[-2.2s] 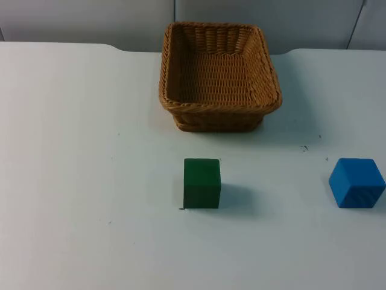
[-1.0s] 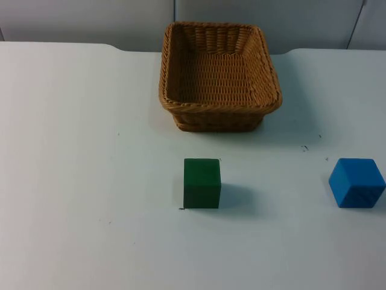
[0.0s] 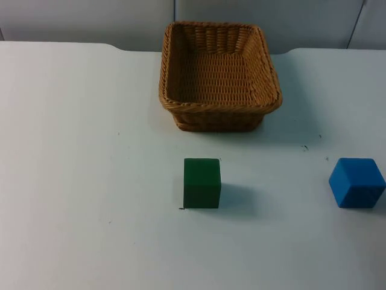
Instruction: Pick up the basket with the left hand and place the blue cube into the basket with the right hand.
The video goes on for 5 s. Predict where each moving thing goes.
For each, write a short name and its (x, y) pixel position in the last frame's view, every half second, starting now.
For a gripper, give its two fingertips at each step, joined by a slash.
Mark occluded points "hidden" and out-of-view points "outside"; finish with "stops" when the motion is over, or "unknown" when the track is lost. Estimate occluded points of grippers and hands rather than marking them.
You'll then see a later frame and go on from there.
brown wicker basket: (218, 79) (218, 79) (218, 79) (218, 79) (218, 79) (219, 80) (220, 67) (212, 34) (191, 27) (150, 64) (91, 101)
robot's left gripper: outside (43, 11)/(96, 5) (116, 43)/(157, 36) (150, 76)/(186, 66) (166, 86)/(201, 76) (177, 81)/(184, 79) (176, 72)/(181, 69) (171, 35)/(176, 32) (141, 42)/(146, 39) (91, 64)/(97, 60) (17, 100)/(24, 96)

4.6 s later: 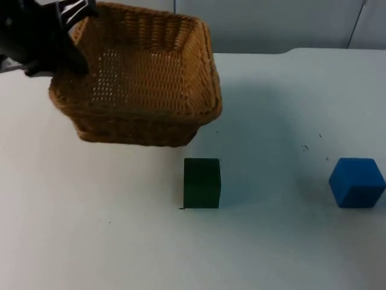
brown wicker basket: (136, 77) (80, 108) (79, 112) (78, 115) (78, 115) (78, 115) (78, 116) (79, 116) (80, 115) (82, 113) (83, 112)
blue cube: (356, 183) (356, 183) (356, 183) (356, 183) (355, 183) (350, 184) (347, 184) (349, 138) (358, 24) (245, 0) (140, 21)
robot's left gripper: (75, 74)/(81, 70) (10, 104)/(17, 100) (9, 114)/(17, 111) (7, 112)/(15, 109) (7, 112)/(15, 109) (7, 112)/(15, 109) (7, 112)/(15, 109) (7, 113)/(15, 109) (10, 112)/(17, 109) (11, 111)/(19, 107) (12, 111)/(20, 107)
robot's right gripper: outside outside outside (365, 164)/outside (338, 174)/outside (313, 174)/(362, 176) (326, 180)/(356, 180) (333, 156)/(363, 157) outside outside outside

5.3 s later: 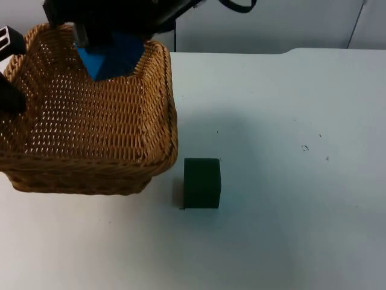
brown wicker basket: (84, 111) (84, 111) (84, 111) (84, 112) (84, 112) (78, 121) (71, 130) (65, 138) (70, 143) (63, 142) (57, 143)
blue cube: (110, 52) (112, 92) (112, 108) (101, 103) (101, 103) (98, 113) (95, 122) (92, 132) (98, 134) (92, 132) (86, 131)
robot's left gripper: (13, 110)/(21, 106) (13, 109)/(21, 105) (14, 110)/(22, 106) (14, 110)/(22, 106) (14, 110)/(22, 106) (8, 107)/(15, 103) (7, 128)/(15, 125) (2, 136)/(10, 133) outside/(7, 146) outside/(1, 149) outside
robot's right gripper: (83, 50)/(118, 43) (88, 93)/(120, 84) (86, 104)/(118, 95) (76, 87)/(115, 79) (81, 36)/(123, 26) outside outside outside outside outside outside

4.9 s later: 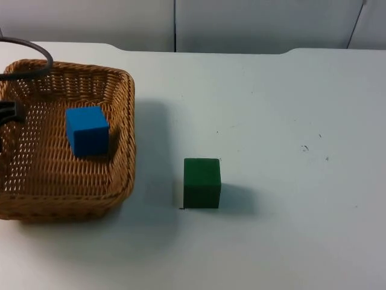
robot's left gripper: outside outside/(3, 143) outside outside outside outside outside outside stops
robot's right gripper: outside outside outside outside outside (360, 97)/(383, 52) outside outside outside outside outside

